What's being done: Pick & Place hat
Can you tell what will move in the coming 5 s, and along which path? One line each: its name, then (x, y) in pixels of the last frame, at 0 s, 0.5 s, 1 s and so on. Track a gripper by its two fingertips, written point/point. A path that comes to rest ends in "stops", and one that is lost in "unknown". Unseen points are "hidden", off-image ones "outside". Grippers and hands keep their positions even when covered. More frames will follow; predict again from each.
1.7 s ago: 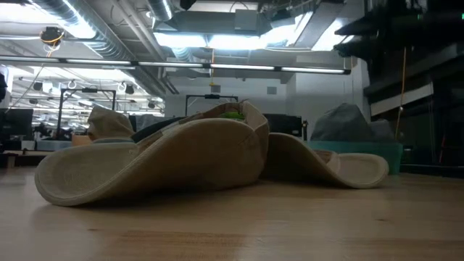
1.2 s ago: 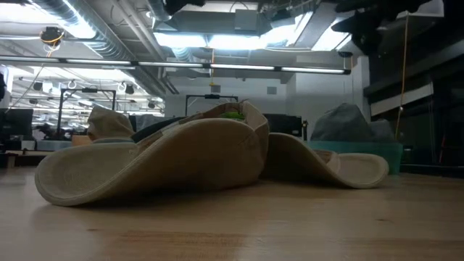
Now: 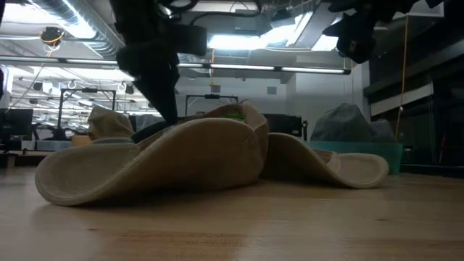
tan baseball cap: (165, 158) (165, 158) (165, 158) (165, 158) (168, 155) (175, 146) (181, 138) (186, 86) (191, 35) (197, 6) (206, 12)
robot's left gripper: (175, 123)/(174, 124) (174, 130)/(175, 132) (181, 107)/(185, 107) (179, 114)/(189, 112) (177, 137)/(185, 139) (191, 135)/(191, 135) (198, 83)/(198, 83) outside outside outside outside
robot's right gripper: (330, 13)/(325, 34) (330, 13)/(324, 34) (330, 14)/(324, 34) (330, 14)/(324, 34) (329, 15)/(324, 35) (326, 20)/(322, 39) (319, 13)/(315, 32) outside outside outside outside

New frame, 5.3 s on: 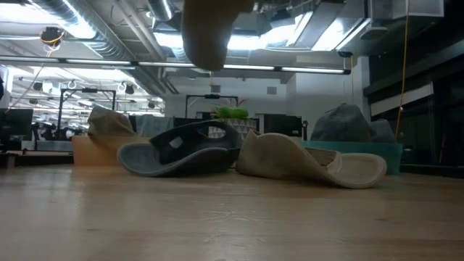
tan baseball cap: (212, 18) (206, 17) (237, 31) (268, 58) (255, 75) (254, 76) (259, 78) (271, 73) (270, 70) (256, 66) (241, 62)
robot's left gripper: outside outside outside outside outside (228, 23)/(233, 11) (222, 44)/(232, 27) (236, 55)/(247, 44) (249, 49)/(259, 43) (244, 45)/(244, 44) outside
robot's right gripper: outside outside outside outside (256, 14)/(256, 15) (257, 16)/(257, 17) (257, 18)/(257, 19) (253, 2)/(253, 3) (253, 2)/(253, 3) outside/(254, 0) outside

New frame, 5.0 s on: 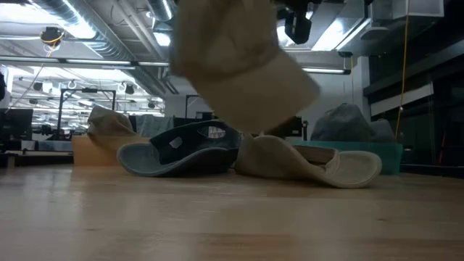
tan baseball cap: (241, 62) (190, 35) (204, 29) (214, 22) (239, 13) (216, 22) (177, 29) (161, 47) (157, 71) (152, 98) (141, 112)
robot's left gripper: outside outside outside outside outside outside outside (175, 9)/(176, 7) (171, 39)/(171, 38) (167, 66)/(167, 65) (155, 83)/(156, 83)
robot's right gripper: outside outside outside outside (243, 32)/(243, 32) (257, 15)/(257, 16) (272, 15)/(272, 17) (275, 22)/(276, 24) (278, 26)/(278, 28) (278, 26)/(278, 28) (277, 30)/(277, 32)

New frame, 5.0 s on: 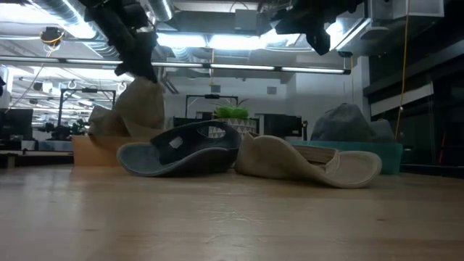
tan baseball cap: (141, 112) (125, 122) (120, 125) stops
robot's left gripper: (155, 83)/(156, 83) (127, 96)/(128, 95) (118, 102)/(119, 102) (114, 107)/(115, 108) (111, 108)/(117, 109) (128, 77)/(136, 75) (115, 96)/(115, 96) (114, 102)/(114, 102) (157, 43)/(157, 43) (163, 19)/(163, 18) (122, 79)/(125, 72)
robot's right gripper: (277, 30)/(277, 32) (277, 30)/(277, 32) (277, 30)/(277, 32) (277, 30)/(277, 32) (277, 30)/(277, 32) (277, 30)/(277, 32) (277, 30)/(277, 32) (281, 31)/(281, 33) (302, 50)/(302, 52) (306, 63)/(307, 70) (338, 73)/(337, 82)

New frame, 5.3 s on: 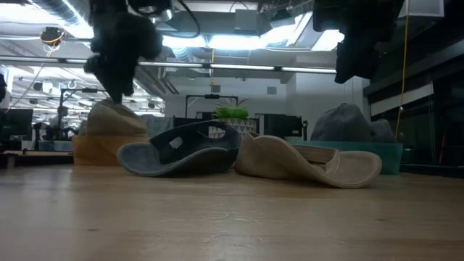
dark gray baseball cap: (184, 151) (184, 151) (189, 150) (198, 141) (208, 109) (201, 50) (199, 17) (187, 2) (163, 2) stops
beige baseball cap: (304, 162) (304, 162) (305, 162) (323, 162) (337, 160) stops
robot's left gripper: (119, 103)/(128, 96) (123, 149)/(138, 143) (130, 160)/(140, 156) (155, 139)/(156, 139) (163, 88)/(163, 88) (159, 21)/(158, 22) outside outside outside stops
robot's right gripper: (340, 72)/(339, 81) (340, 73)/(338, 81) (336, 73)/(335, 82) (310, 58)/(311, 67) (290, 38)/(290, 49) outside outside outside outside outside outside

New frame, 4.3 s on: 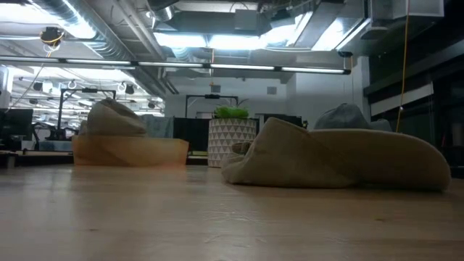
dark gray baseball cap: (162, 2) (162, 2) (161, 1) (169, 2) (195, 1) (186, 1) (165, 1) hidden hidden (259, 40) (254, 47)

